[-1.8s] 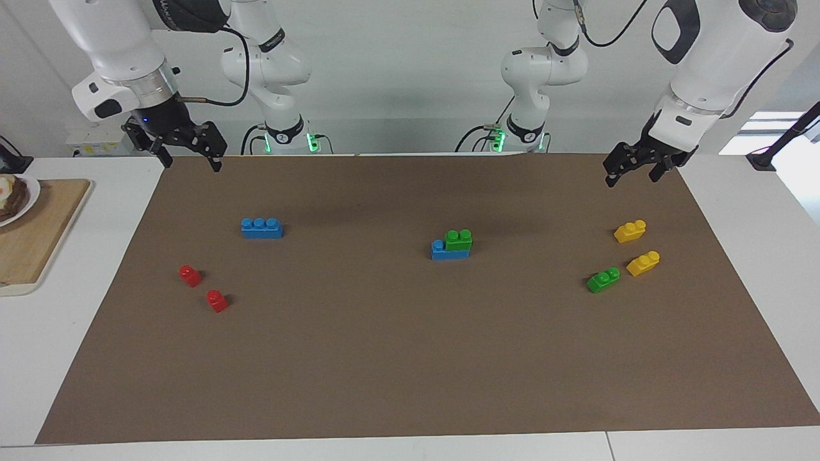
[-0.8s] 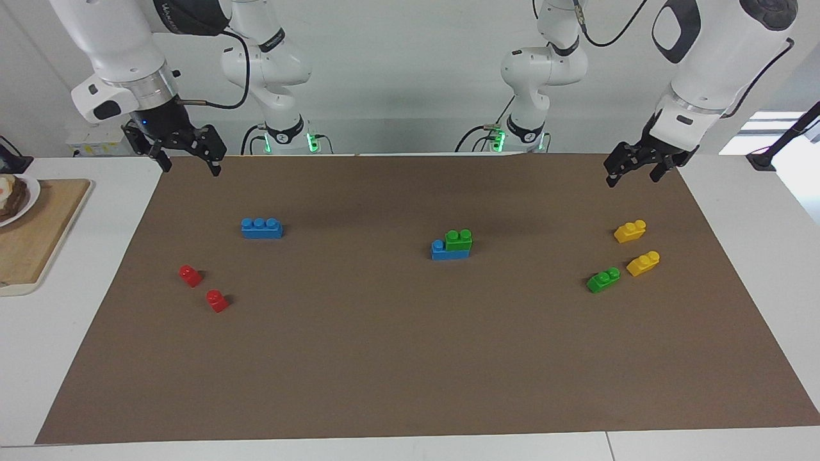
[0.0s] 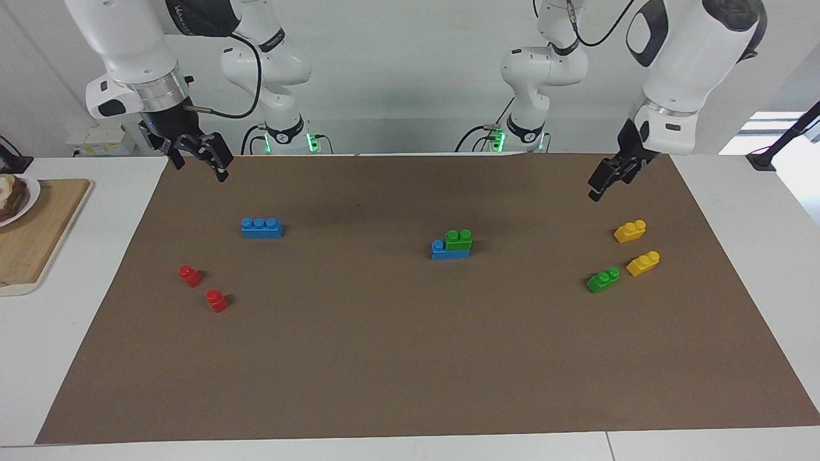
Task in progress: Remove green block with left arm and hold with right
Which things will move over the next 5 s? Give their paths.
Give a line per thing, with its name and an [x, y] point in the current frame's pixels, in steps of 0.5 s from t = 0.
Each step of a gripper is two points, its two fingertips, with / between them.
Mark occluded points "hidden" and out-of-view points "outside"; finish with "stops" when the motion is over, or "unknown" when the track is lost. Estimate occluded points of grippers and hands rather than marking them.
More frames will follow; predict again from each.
robot's left gripper: [598, 197]/[627, 181] [545, 215]/[562, 191] [522, 226]/[524, 197] [509, 239]/[503, 209] [507, 246]/[498, 216] [493, 247]/[484, 218] [487, 247]/[478, 218] [481, 246]/[471, 218] [481, 248]/[468, 221] [477, 247]/[463, 221] [473, 249]/[460, 222]
robot's right gripper: [181, 167]/[222, 178] [225, 164]/[249, 185] [309, 186]/[313, 215] [367, 208]/[368, 241] [396, 218]/[397, 249] [415, 228]/[417, 257] [432, 238]/[435, 266] [443, 237]/[446, 263] [442, 242]/[444, 268] [441, 250]/[442, 268] [438, 258]/[438, 268]

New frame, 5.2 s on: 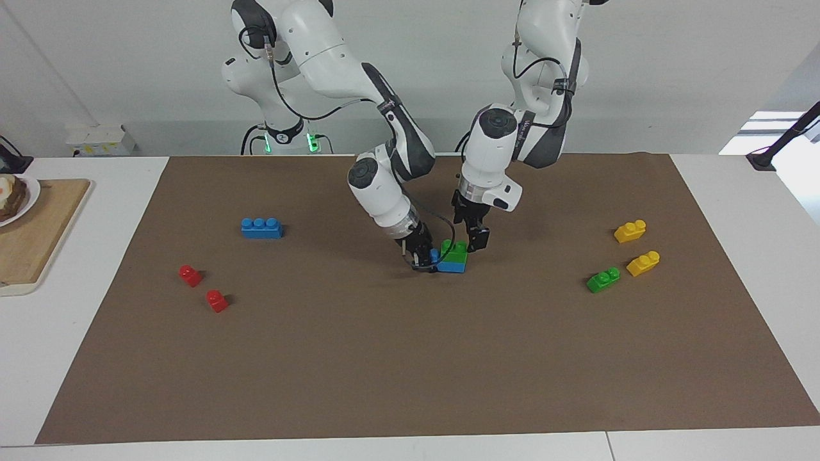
green block: [455, 251] [455, 252] [455, 252] [455, 251] [455, 249] [483, 234] [534, 221] [575, 219] [581, 222] [580, 226] [580, 231]
long blue block: [446, 261] [447, 264] [447, 264] [448, 263] [450, 261] [447, 263] [409, 267] [333, 267] [282, 262] [261, 260] [258, 264]
robot's left gripper: [472, 251]/[458, 225] [468, 259]/[454, 233] [463, 268]/[451, 241] [458, 264]/[451, 246] [457, 260]/[454, 249] [483, 245]/[480, 234] [545, 230]/[544, 218] [587, 227]/[592, 218] [576, 224]/[586, 219] [568, 227]/[578, 223] [572, 233]/[582, 230]
robot's right gripper: [435, 261]/[435, 271] [436, 263]/[436, 273] [437, 262]/[437, 272] [438, 262]/[437, 272] [439, 261]/[439, 271] [439, 262]/[438, 272] [399, 268]/[399, 280] [305, 274]/[304, 286] [263, 263]/[261, 274] [254, 260]/[251, 271] [251, 263]/[249, 274]

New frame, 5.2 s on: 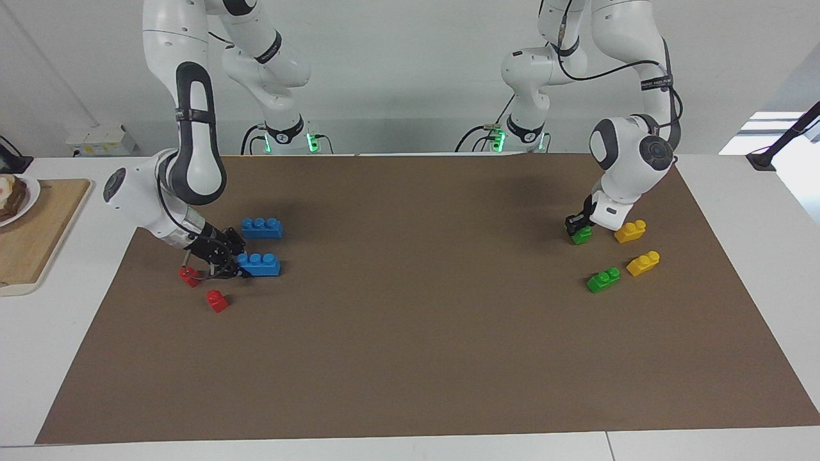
robot's left gripper: [571, 234]/[581, 230] [570, 234]/[581, 231] [566, 236]/[593, 227] [581, 225]/[611, 216] [600, 207]/[631, 198] [614, 192]/[647, 183] [620, 197]/[655, 188] [622, 196]/[657, 187] [613, 194]/[648, 186] stops
robot's right gripper: [251, 265]/[249, 276] [252, 264]/[248, 279] [241, 257]/[234, 285] [220, 254]/[214, 284] [193, 232]/[208, 254] [168, 200]/[206, 206] [170, 173]/[214, 175] [172, 171]/[217, 173] [173, 171]/[218, 172] [162, 169]/[209, 172] [164, 168]/[210, 171]

